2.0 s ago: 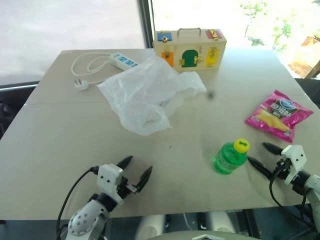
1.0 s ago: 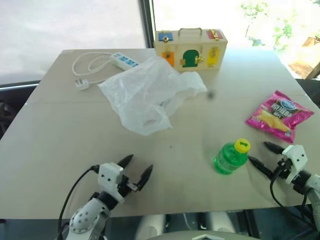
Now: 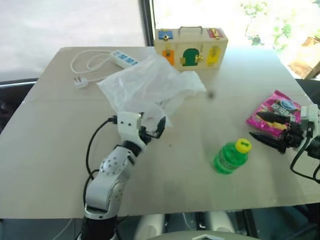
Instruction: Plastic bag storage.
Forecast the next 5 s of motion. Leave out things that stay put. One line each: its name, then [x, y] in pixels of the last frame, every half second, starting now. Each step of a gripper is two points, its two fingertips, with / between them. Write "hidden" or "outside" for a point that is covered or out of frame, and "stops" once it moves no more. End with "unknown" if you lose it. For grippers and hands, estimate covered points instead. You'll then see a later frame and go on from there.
white plastic bag: [149, 94] [149, 94] [149, 94] [150, 94] [150, 94] [151, 98] [152, 100] [153, 101] [150, 101] [145, 98] [146, 98]
green bottle with yellow cap: [230, 157] [230, 157] [230, 157] [230, 157] [230, 157] [228, 158] [222, 155] [208, 128] [183, 99] [181, 107] [167, 104]
left gripper: [143, 113]/[165, 116] [142, 121]/[166, 124] [152, 122]/[175, 127] [157, 122]/[170, 125] [162, 122]/[164, 122] [163, 127]/[165, 128] [164, 128]/[166, 129] [166, 124]/[167, 126] [165, 119]/[167, 120] [164, 114]/[166, 116] [158, 108]/[159, 109]
right gripper: [249, 133]/[257, 113] [241, 131]/[246, 113] [242, 131]/[248, 113] [246, 142]/[250, 123] [250, 152]/[251, 133] [236, 168]/[237, 143] [218, 167]/[222, 141] [201, 137]/[210, 117] [176, 109]/[186, 87] [176, 115]/[181, 97] [163, 115]/[169, 89]

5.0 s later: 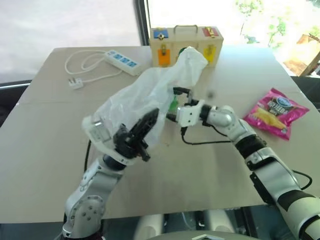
white plastic bag: [146, 98] [124, 88] [123, 86] [143, 81] [185, 107] [161, 67] [155, 77] [172, 81] [172, 73] [170, 81] [173, 91]
green bottle with yellow cap: [167, 104] [151, 99] [152, 99] [155, 100] [160, 101] [152, 97] [157, 96] [193, 105] [231, 112] [246, 115] [247, 117]
pink bag of chips: [274, 113] [274, 113] [275, 113] [280, 115] [283, 115] [283, 115] [283, 115] [282, 115] [282, 115] [283, 117] [282, 114]
left gripper: [158, 108]/[159, 109] [84, 85]/[86, 85] [86, 87]/[88, 87] [145, 88]/[146, 89] [183, 122]/[183, 124] [135, 43]/[138, 44] [130, 82]/[132, 83] [149, 84]/[151, 86] [142, 66]/[143, 67] [141, 78]/[142, 80] [150, 96]/[151, 97]
right gripper: [163, 115]/[169, 89] [167, 122]/[170, 98] [162, 125]/[165, 101] [181, 117]/[188, 94] [208, 121]/[218, 100] [205, 136]/[211, 112] [204, 132]/[213, 108] [209, 130]/[219, 108] [220, 124]/[232, 106] [244, 110]/[262, 100] [235, 116]/[257, 114]

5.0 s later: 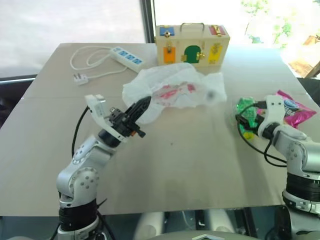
white plastic bag: [173, 91] [168, 88] [166, 86] [168, 88] [159, 96] [148, 98] [163, 91] [165, 93] [170, 105] [167, 107] [165, 107]
green bottle with yellow cap: [247, 117] [246, 103] [229, 90] [192, 102] [174, 95] [167, 94] [176, 98] [184, 103] [183, 106] [180, 106] [179, 106]
pink bag of chips: [282, 114] [286, 110] [282, 113] [282, 113] [278, 112] [279, 113] [278, 113] [279, 113] [279, 113] [277, 112] [272, 111]
left gripper: [150, 96]/[151, 97] [143, 88]/[144, 89] [141, 82]/[142, 83] [154, 92]/[156, 94] [171, 123]/[172, 124] [155, 105]/[156, 107] [107, 79]/[109, 81] [122, 67]/[123, 68] [126, 100]/[127, 101] [142, 121]/[143, 123] [143, 119]/[144, 120]
right gripper: [235, 116]/[257, 114] [235, 113]/[256, 110] [220, 105]/[238, 97] [190, 121]/[202, 101] [174, 108]/[185, 94] [181, 94]/[188, 86] [209, 97]/[221, 85] [170, 130]/[175, 111] [272, 19]/[282, 19] [280, 112]/[284, 103] [281, 113]/[284, 110]

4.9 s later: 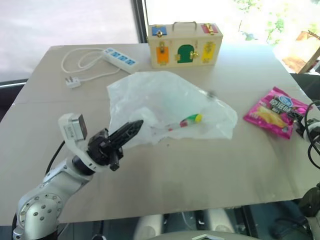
white plastic bag: [167, 107] [155, 104] [158, 104] [162, 102] [162, 103] [162, 103] [161, 102] [158, 101] [156, 98] stops
green bottle with yellow cap: [180, 106] [173, 106] [176, 106] [181, 106] [180, 107] [180, 108] [181, 109] [180, 111] [178, 104] [181, 104] [187, 101]
pink bag of chips: [276, 112] [257, 107] [262, 64] [251, 23] [202, 40] [174, 73] [178, 94] [162, 106] [158, 97] [156, 103] [155, 104]
left gripper: [142, 119]/[143, 121] [146, 116]/[147, 118] [143, 107]/[144, 108] [135, 91]/[136, 92] [133, 86]/[134, 88] [132, 86]/[134, 87] [125, 78]/[126, 80] [124, 77]/[125, 78] [126, 76]/[128, 77] [128, 76]/[130, 77] [129, 76]/[130, 76]
right gripper: [286, 114]/[289, 110] [262, 109]/[265, 107] [275, 63]/[278, 62] [279, 15]/[283, 14] [234, 56]/[237, 54] [193, 83]/[199, 80] [194, 100]/[196, 97] [168, 119]/[170, 116] [156, 110]/[157, 107] [154, 117]/[156, 107] [166, 115]/[171, 91]

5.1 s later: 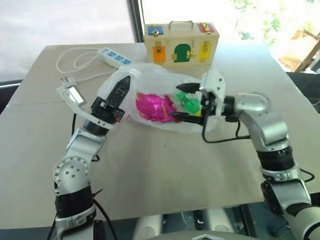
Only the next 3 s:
white plastic bag: [157, 98] [162, 98] [158, 97] [154, 96] [153, 89] [154, 80] [155, 71]
pink bag of chips: [155, 104] [158, 104] [158, 104] [157, 104] [154, 99] [150, 92] [147, 86]
left gripper: [129, 76]/[130, 76] [128, 76]/[130, 76] [130, 77]/[132, 78] [133, 78]/[134, 79] [126, 88]/[131, 90] [118, 101]/[127, 102] [110, 115]/[123, 115]
right gripper: [169, 114]/[175, 87] [204, 94]/[219, 74] [200, 104]/[209, 94] [197, 115]/[199, 113] [206, 107]/[210, 105] [221, 107]/[227, 104] [237, 107]/[245, 102]

